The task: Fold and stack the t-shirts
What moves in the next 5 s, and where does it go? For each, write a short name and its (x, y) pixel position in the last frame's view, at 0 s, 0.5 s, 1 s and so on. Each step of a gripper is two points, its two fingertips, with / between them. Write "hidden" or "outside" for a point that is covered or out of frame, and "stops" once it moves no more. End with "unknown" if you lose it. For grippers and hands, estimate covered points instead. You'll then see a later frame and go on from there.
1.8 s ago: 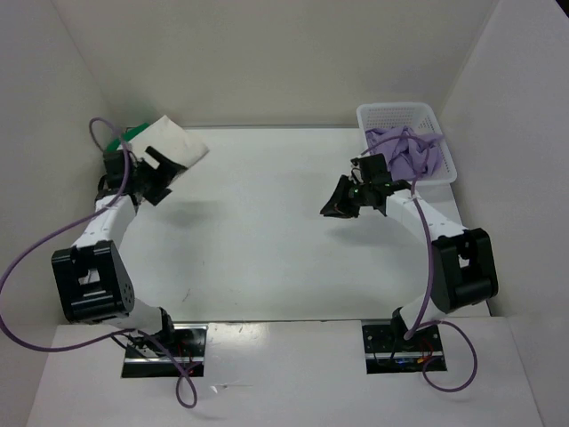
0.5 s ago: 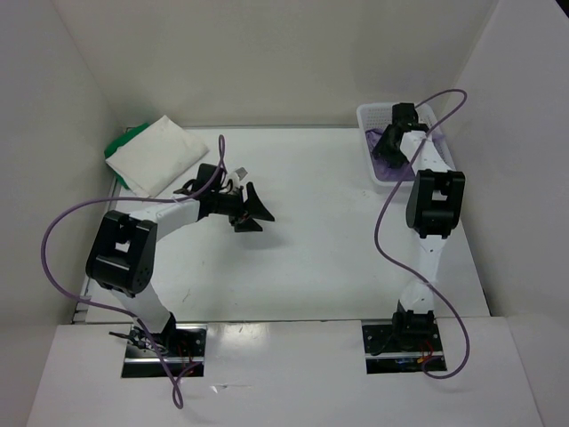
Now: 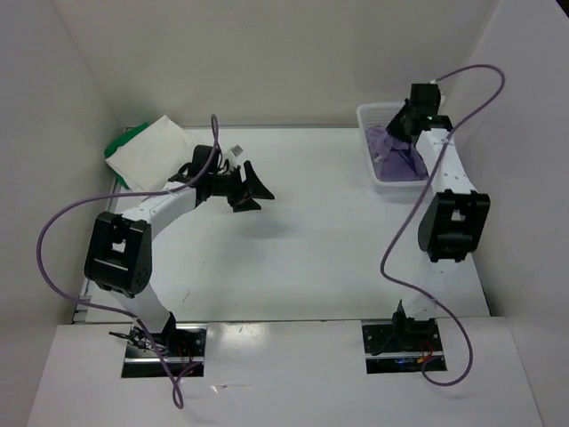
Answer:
purple t-shirt: (399, 155) (356, 111) (268, 219) (279, 217) (281, 220) (281, 220) (283, 217) (286, 213) (286, 211) (283, 207) (249, 149)
robot's left gripper: (261, 207)/(273, 198) (227, 182)/(238, 168) (202, 183)/(214, 168) (204, 214)/(221, 201) (218, 227)/(232, 214) (229, 213)/(230, 212) (218, 165)/(218, 165) (220, 219)/(237, 204) (232, 214)/(232, 214) (226, 175)/(226, 175) (143, 70)/(143, 70)
robot's right gripper: (390, 130)/(390, 130) outside (303, 97)/(303, 97) (319, 113)/(329, 121) (317, 218)/(328, 224) (309, 227)/(324, 236) (315, 195)/(315, 195) (334, 181)/(334, 181) (334, 185)/(334, 185) (333, 174)/(333, 174) (357, 123)/(357, 123)

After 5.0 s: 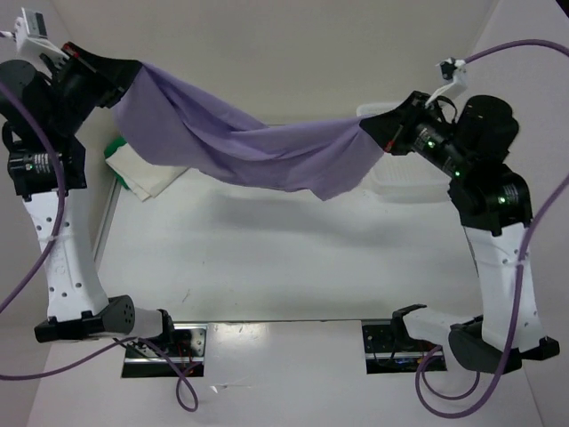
purple t-shirt: (246, 144) (245, 212) (263, 226) (270, 218) (270, 218) (270, 218) (270, 218) (270, 218) (272, 213) (263, 207) (258, 209)
robot's left gripper: (138, 61)/(138, 61) (175, 98)/(175, 98) (222, 136)/(231, 130) (198, 177)/(210, 168) (202, 258)/(206, 253) (203, 286)/(209, 273) (201, 292)/(203, 275) (196, 289)/(199, 277) (198, 263)/(198, 263) (164, 201)/(164, 201) (162, 184)/(162, 184)
robot's right gripper: (362, 120)/(362, 120) (344, 173)/(344, 173) (351, 173)/(351, 173) (351, 169)/(362, 178) (348, 191)/(350, 192) (339, 205)/(342, 206) (338, 208)/(341, 209) (338, 207)/(341, 209) (337, 204)/(344, 208) (346, 221)/(360, 229) (345, 248)/(355, 256)

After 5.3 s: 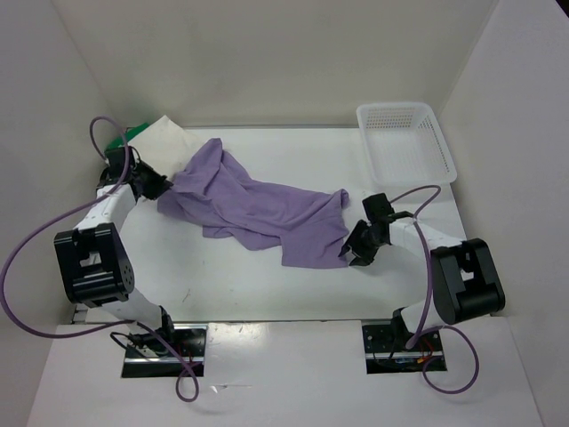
purple t-shirt: (258, 209) (258, 209) (277, 145) (287, 107) (286, 105) (285, 103) (283, 117) (278, 172) (277, 196) (277, 186) (276, 179)
robot's left gripper: (171, 184)/(171, 184) (182, 188)/(182, 188) (192, 104)/(192, 104) (94, 22)/(94, 22) (157, 95)/(157, 95) (148, 50)/(148, 50) (158, 112)/(158, 112) (179, 217)/(179, 217) (176, 230)/(176, 230) (175, 203)/(175, 203) (176, 189)/(176, 189)
robot's right gripper: (340, 255)/(350, 263) (343, 261)/(343, 261) (360, 102)/(360, 102) (449, 4)/(449, 4) (380, 34)/(380, 34) outside (378, 95)/(378, 95) (362, 236)/(362, 236) (370, 255)/(370, 255) (361, 193)/(361, 193) (360, 164)/(360, 164)

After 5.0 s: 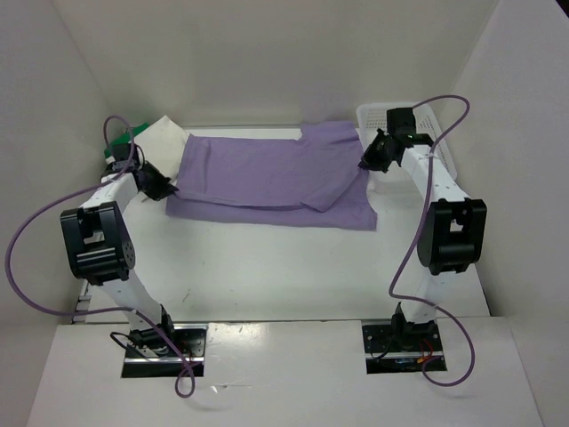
purple t-shirt: (276, 179) (276, 179) (276, 179) (276, 179) (276, 179) (280, 187) (282, 204) (283, 213) stops
robot's left gripper: (176, 189)/(176, 189) (180, 185)/(181, 184) (168, 192)/(174, 184) (170, 223)/(176, 214) (176, 214)/(176, 214) (175, 227)/(175, 227) (173, 244)/(173, 244) (164, 251)/(177, 227) (219, 230)/(221, 229) (210, 236)/(212, 235) (196, 242)/(197, 241)
robot's right gripper: (360, 165)/(360, 165) (360, 160)/(360, 160) (364, 164)/(364, 164) (362, 226)/(372, 235) (371, 224)/(373, 227) (386, 221)/(386, 221) (392, 238)/(392, 238) (393, 233)/(399, 237) (331, 234)/(340, 240) (335, 234)/(341, 238) (336, 237)/(337, 238)

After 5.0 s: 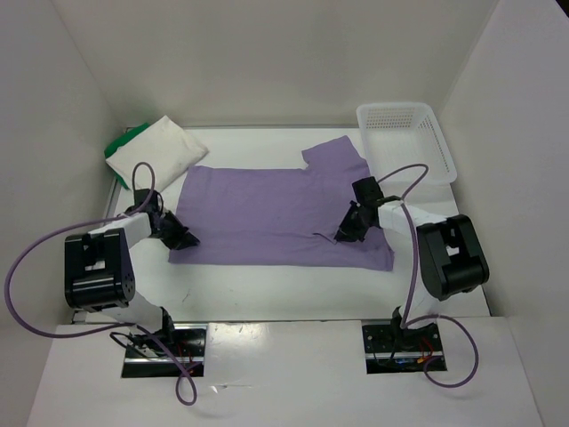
purple t-shirt: (283, 213) (283, 213) (281, 215) (278, 218) (274, 224) (271, 231) stops
robot's left gripper: (196, 242)/(197, 241) (193, 243)/(194, 241) (223, 235)/(225, 235) (227, 247)/(229, 246) (215, 273)/(218, 269) (197, 206)/(200, 203) (171, 190)/(175, 186) (161, 196)/(167, 191) (165, 193)/(168, 191) (167, 193)/(167, 193) (168, 186)/(168, 186)
robot's right gripper: (336, 237)/(337, 238) (320, 211)/(321, 211) (315, 213)/(315, 213) (288, 246)/(288, 246) (279, 263)/(279, 263) (284, 233)/(286, 233) (297, 207)/(297, 207) (301, 212)/(301, 212) (300, 212)/(300, 212) (301, 162)/(312, 166) (317, 140)/(331, 145)

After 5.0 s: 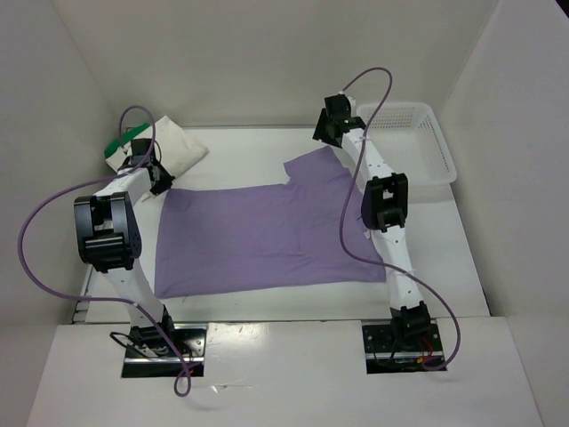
purple t-shirt: (271, 231) (271, 231) (271, 231) (271, 231) (270, 236) (269, 247) (270, 250) stops
robot's left gripper: (168, 186)/(168, 186) (171, 186)/(171, 186) (174, 186)/(174, 186) (174, 186)/(174, 186) (165, 201)/(165, 201) (160, 216)/(160, 216) (155, 219)/(155, 219) (154, 222)/(158, 217) (202, 222)/(206, 219) (203, 227)/(207, 223) (204, 227)/(208, 224)
robot's right gripper: (317, 139)/(332, 143) (320, 146)/(333, 150) (327, 148)/(330, 149) (327, 146)/(327, 146) (356, 162)/(356, 162) (366, 216)/(366, 216) (376, 237)/(376, 237) (374, 237)/(374, 237) (326, 222)/(336, 225) (317, 224)/(328, 226) (324, 242)/(324, 242)

